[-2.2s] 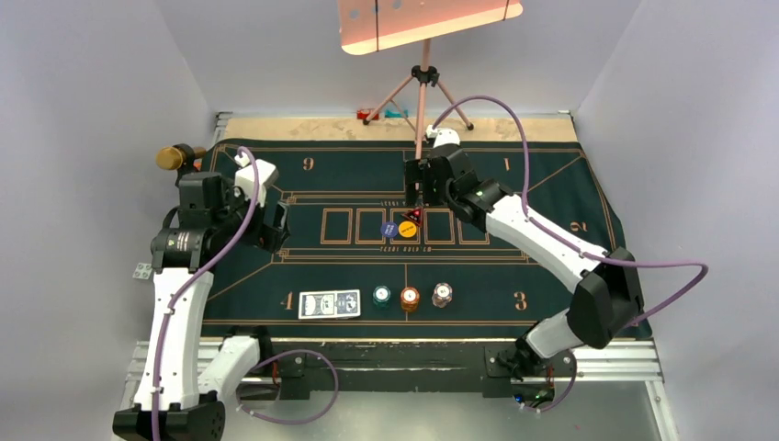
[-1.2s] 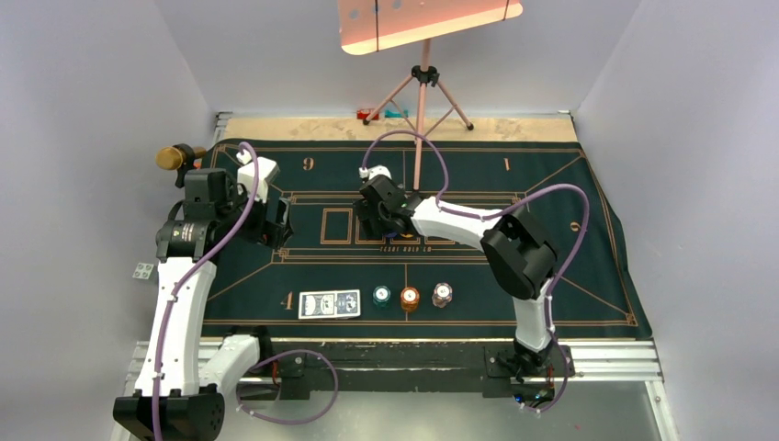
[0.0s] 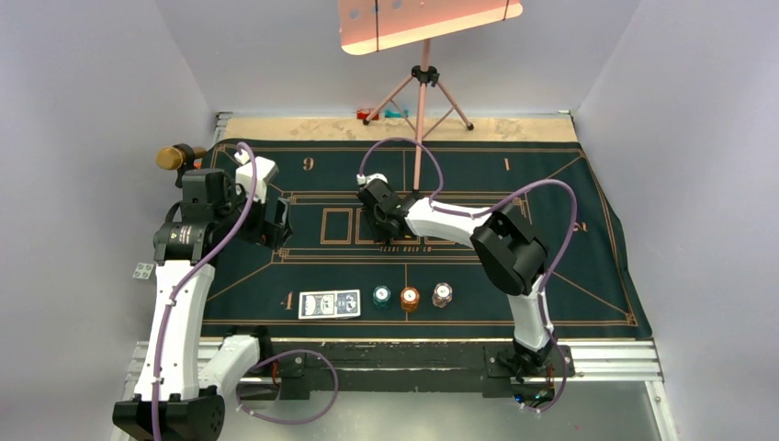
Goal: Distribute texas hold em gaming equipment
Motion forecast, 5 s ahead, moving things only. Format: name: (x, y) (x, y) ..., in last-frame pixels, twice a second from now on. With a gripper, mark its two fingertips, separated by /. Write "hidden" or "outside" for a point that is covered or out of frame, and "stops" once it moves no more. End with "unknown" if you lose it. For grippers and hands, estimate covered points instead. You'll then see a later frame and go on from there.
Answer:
blue round blind button: hidden hidden (389, 229) hidden hidden hidden (307, 273) (306, 273) (305, 273) (299, 272) (288, 272)
right gripper: (382, 241)/(396, 238) (381, 236)/(396, 233) (380, 237)/(396, 232) (378, 239)/(393, 235) (356, 248)/(371, 243) (319, 265)/(333, 258) (305, 271)/(324, 262) (321, 267)/(339, 259) (313, 277)/(331, 271) (304, 282)/(322, 277) (313, 268)/(331, 263)

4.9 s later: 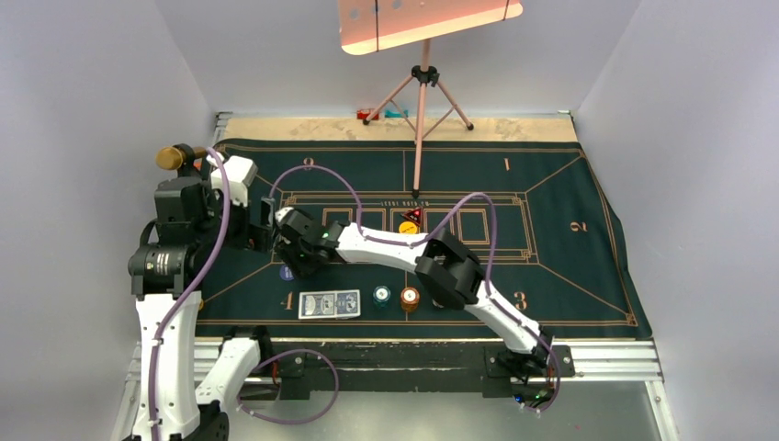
yellow round blind button: (408, 229) (408, 229) (408, 229) (408, 229) (405, 224) hidden hidden (360, 201) stops
red and black triangular marker: (414, 216) hidden hidden hidden hidden (414, 216) (414, 216) (414, 216) (418, 219) (442, 238) (456, 251)
right gripper: (296, 278)/(313, 272) (391, 227)/(413, 223) (399, 235)/(419, 231) (400, 238)/(416, 234) (398, 232)/(414, 228) (374, 219)/(389, 215) (361, 210)/(377, 206) (387, 210)/(408, 207) (401, 221)/(418, 219) (433, 239)/(449, 236) (454, 244)/(469, 243)

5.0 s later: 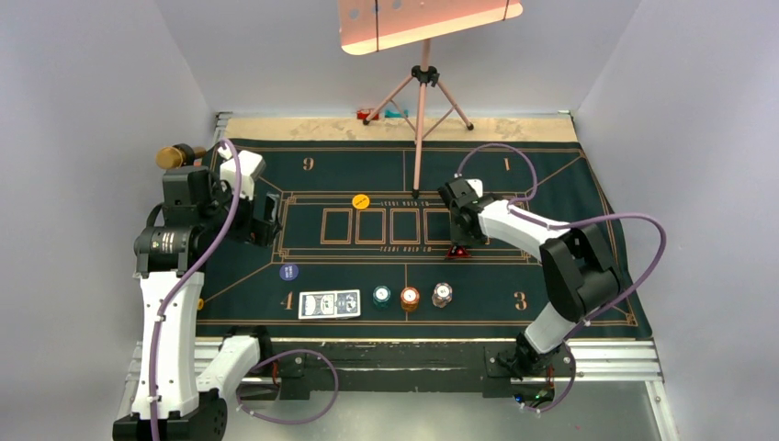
red and black triangular marker: (458, 252) (459, 253) (460, 253) (466, 257) (475, 262) hidden hidden hidden hidden hidden hidden
right gripper: (455, 245)/(471, 244) (452, 249)/(471, 247) (449, 252)/(471, 251) (453, 255)/(477, 254) (437, 259)/(460, 258) (387, 276)/(409, 269) (374, 302)/(395, 294) (373, 307)/(392, 299) (375, 305)/(391, 297) (377, 303)/(391, 296) (350, 290)/(363, 283)

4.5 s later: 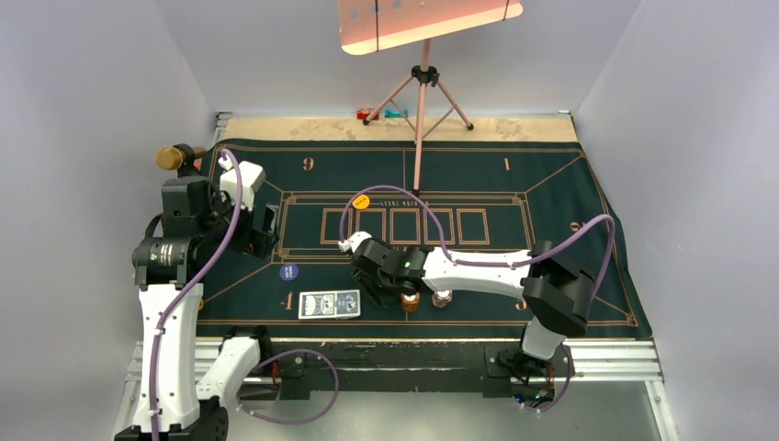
right gripper: (377, 303)/(391, 296) (348, 289)/(361, 282) (318, 275)/(332, 269) (307, 267)/(321, 261) (301, 272)/(324, 261) (320, 282)/(344, 269) (346, 293)/(368, 280) (372, 305)/(393, 292) stops

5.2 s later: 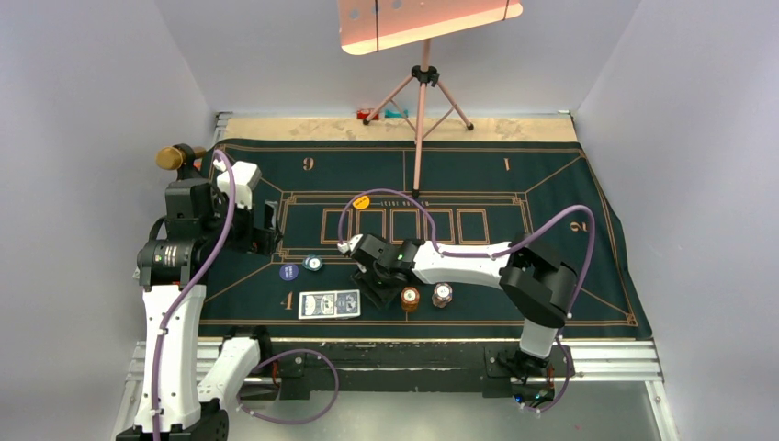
right gripper: (379, 305)/(392, 296) (377, 299)/(391, 290) (376, 263)/(390, 256) (375, 227)/(390, 222) (372, 216)/(393, 209) (365, 256)/(386, 245) (371, 296)/(392, 282) (375, 307)/(394, 295) (379, 306)/(393, 297) (380, 305)/(393, 296) (419, 229)/(434, 226)

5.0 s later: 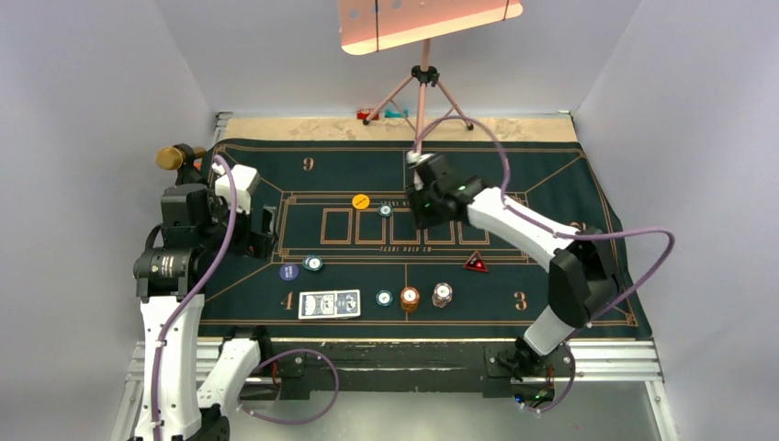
right gripper: (420, 228)/(435, 224) (458, 232)/(473, 230) (460, 241)/(476, 239) (459, 242)/(479, 239) (454, 234)/(478, 232) (400, 267)/(423, 260) (397, 292)/(421, 283) (398, 307)/(420, 296) (400, 306)/(419, 297) stops

